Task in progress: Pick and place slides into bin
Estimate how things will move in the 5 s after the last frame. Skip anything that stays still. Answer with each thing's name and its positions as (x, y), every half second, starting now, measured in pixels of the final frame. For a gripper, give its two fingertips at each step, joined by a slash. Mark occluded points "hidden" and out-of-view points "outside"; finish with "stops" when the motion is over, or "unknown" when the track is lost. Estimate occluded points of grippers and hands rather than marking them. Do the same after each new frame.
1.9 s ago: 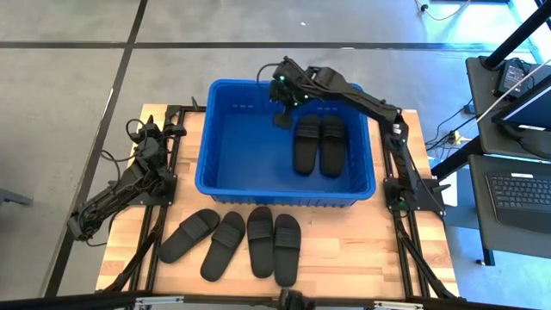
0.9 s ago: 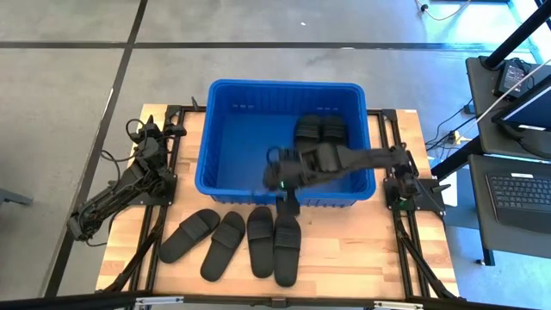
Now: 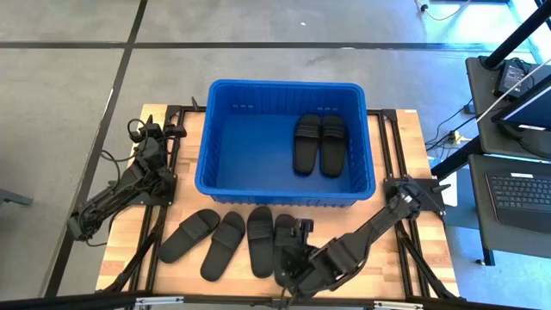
black slide sandal: (287, 250) (287, 250) (287, 250) (287, 245) (286, 244) (283, 240) (285, 243) (294, 260) (293, 272) (281, 217) (266, 147)
robot's right gripper: (283, 259)/(286, 236) (281, 260)/(283, 239) (291, 248)/(295, 230) (290, 242)/(294, 225) (289, 242)/(293, 225) (287, 235)/(291, 221) (290, 231)/(290, 230) (296, 241)/(296, 241) (288, 257)/(288, 257) (273, 189)/(273, 189) (270, 105)/(270, 105)

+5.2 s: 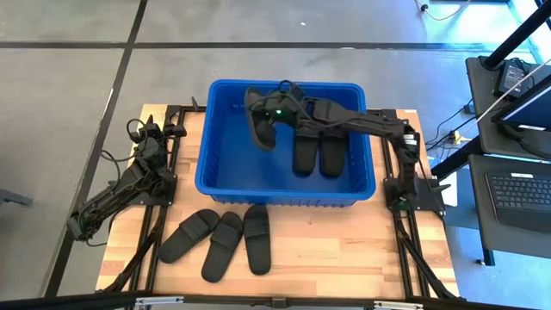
black slide sandal: (260, 119) (261, 124) (262, 129) (263, 134) (263, 133) (264, 134) (266, 136) (264, 138) (261, 139) stops
robot's right gripper: (268, 105)/(268, 105) (260, 115)/(260, 115) (265, 119)/(265, 119) (268, 121)/(268, 121) (268, 120)/(268, 120) (266, 122)/(267, 121) (265, 124)/(270, 118) (263, 131)/(270, 124) (262, 129)/(271, 123) (255, 128)/(264, 121) (258, 128)/(268, 119)

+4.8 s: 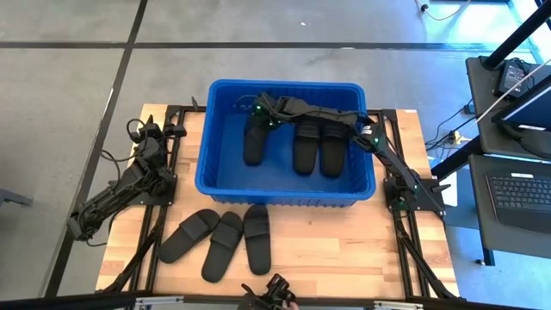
robot's left gripper: (152, 116)/(166, 114) (152, 116)/(166, 114) (152, 116)/(166, 114) (152, 116)/(166, 114) (155, 115)/(168, 113) (190, 117)/(200, 123) (195, 125)/(200, 137) (212, 147)/(211, 161) (220, 153)/(221, 169) stops
robot's right gripper: (256, 129)/(266, 120) (259, 127)/(270, 117) (257, 131)/(268, 121) (258, 126)/(268, 116) (255, 133)/(261, 117) (260, 159)/(263, 140) (268, 191)/(269, 170) (249, 213)/(248, 188) (241, 150)/(244, 128) (257, 89)/(265, 72) (297, 92)/(307, 78)

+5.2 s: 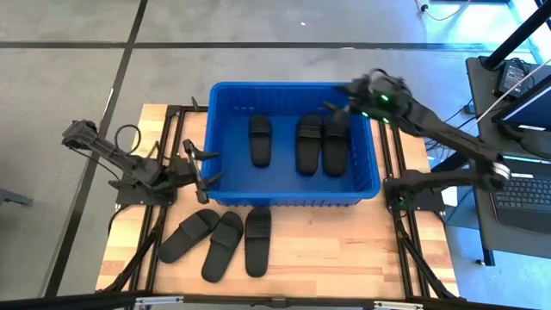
black slide sandal: (257, 241) (257, 241) (257, 241) (257, 241) (257, 241) (257, 241) (258, 241) (259, 242) (258, 243) (259, 263) (250, 216)
robot's left gripper: (223, 153)/(228, 169) (242, 162)/(247, 180) (269, 187)/(274, 206) (264, 203)/(272, 220) (268, 217)/(275, 232) (263, 233)/(265, 248) (262, 219)/(265, 233) (263, 221)/(265, 235) (263, 227)/(264, 234) (268, 247)/(268, 247) (259, 190)/(259, 190)
robot's right gripper: (320, 100)/(330, 86) (364, 115)/(376, 102) (381, 127)/(393, 115) (386, 132)/(398, 120) stops

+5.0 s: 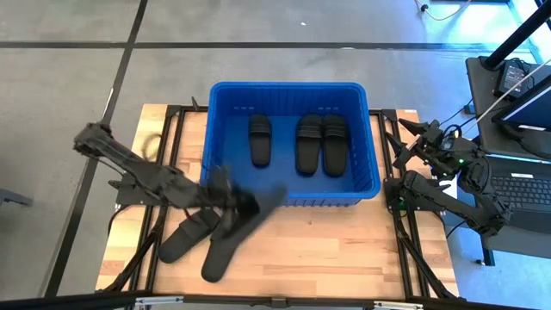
black slide sandal: (250, 216) (246, 146) (244, 134) (242, 135) (239, 135) (236, 135) stops
robot's left gripper: (259, 190)/(259, 190) (244, 125)/(244, 125) (246, 116)/(246, 116) (244, 115)/(244, 115) (243, 119)/(243, 119) (239, 120)/(239, 120) (240, 124)/(240, 124) (238, 123)/(238, 125) (239, 121)/(239, 123) (238, 117)/(240, 124) (235, 118)/(237, 128)

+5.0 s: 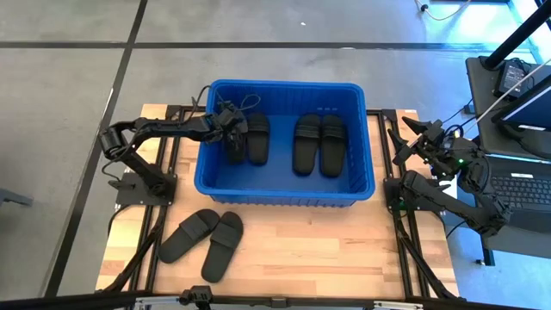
robot's left gripper: (235, 118)/(237, 128) (233, 122)/(235, 132) (236, 130)/(237, 140) (237, 125)/(239, 136) (241, 136)/(243, 146) (235, 139)/(237, 148) (231, 133)/(233, 142) (233, 141)/(234, 150) (242, 123)/(246, 132) (251, 171)/(247, 186) (249, 222)/(247, 237)

